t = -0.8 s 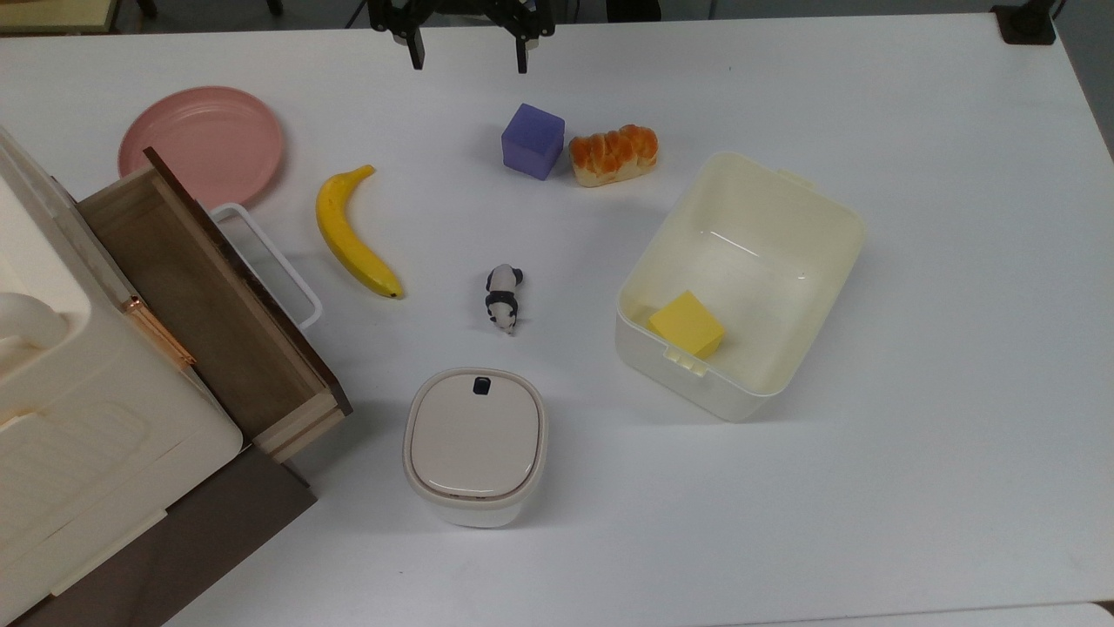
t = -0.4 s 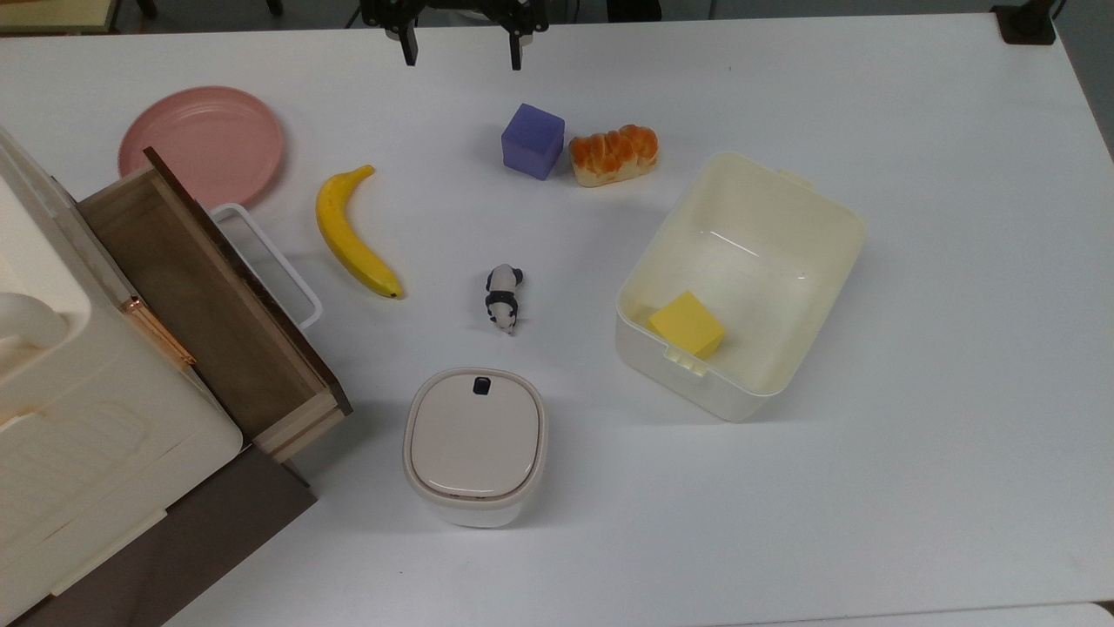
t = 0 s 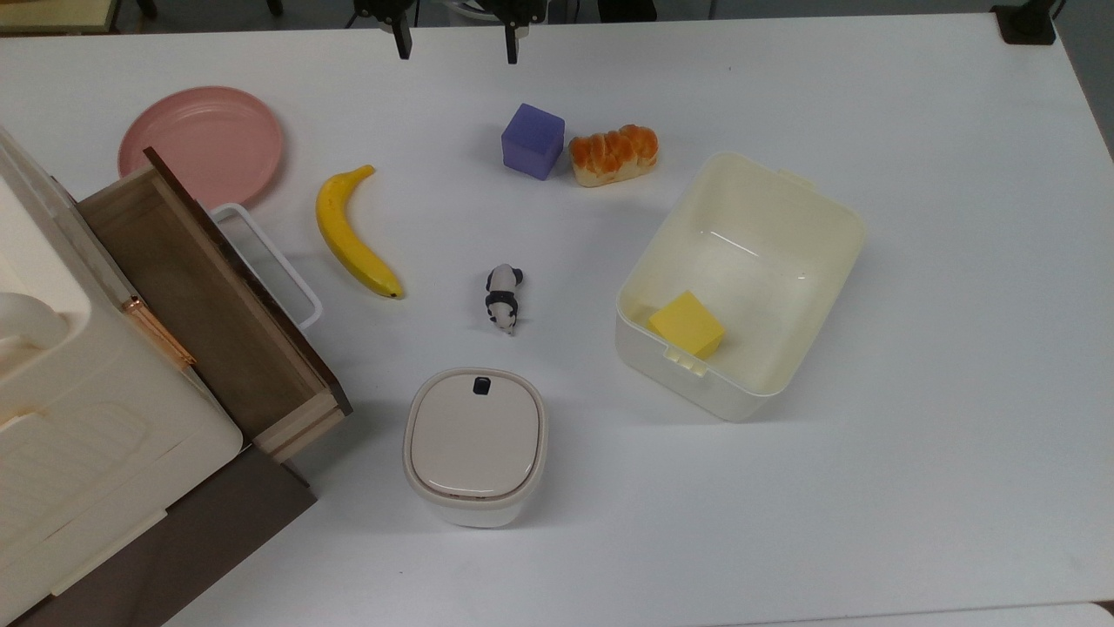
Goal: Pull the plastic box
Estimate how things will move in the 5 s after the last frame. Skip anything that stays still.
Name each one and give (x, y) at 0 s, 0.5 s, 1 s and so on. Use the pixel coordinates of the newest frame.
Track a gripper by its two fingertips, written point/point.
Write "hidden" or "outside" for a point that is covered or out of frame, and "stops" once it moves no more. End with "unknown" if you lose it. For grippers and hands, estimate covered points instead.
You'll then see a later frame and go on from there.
gripper: (411, 53)/(508, 56) (415, 64)/(511, 67) (420, 67)/(516, 70) (493, 116)/(589, 110) (612, 181)/(688, 147) (636, 219)/(687, 169) (652, 255)/(696, 204) (646, 263)/(686, 212) (654, 261)/(693, 210) (667, 258)/(704, 207) (667, 265)/(701, 213)

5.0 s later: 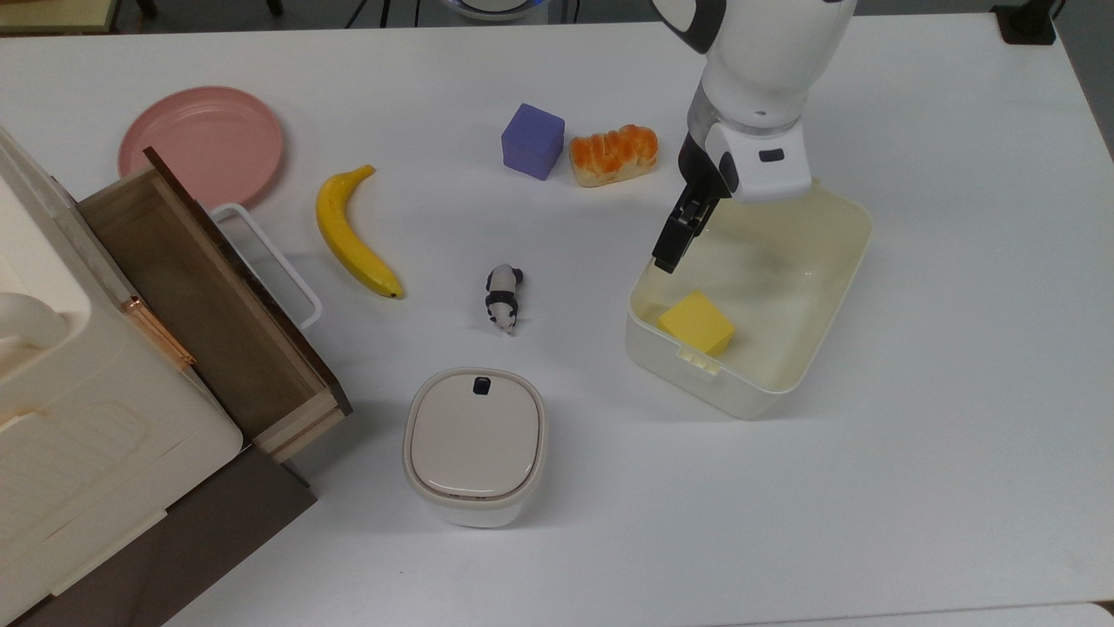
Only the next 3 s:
translucent plastic box: (748, 284) (732, 275) (689, 252) (656, 240) stops
yellow block: (696, 326) (680, 317) (641, 296) (611, 283) stops
gripper: (668, 264)/(702, 213) (654, 258)/(686, 206) (607, 239)/(639, 187) (571, 216)/(607, 166) (499, 119)/(581, 103) (454, 40)/(548, 41) (450, 45)/(543, 48)

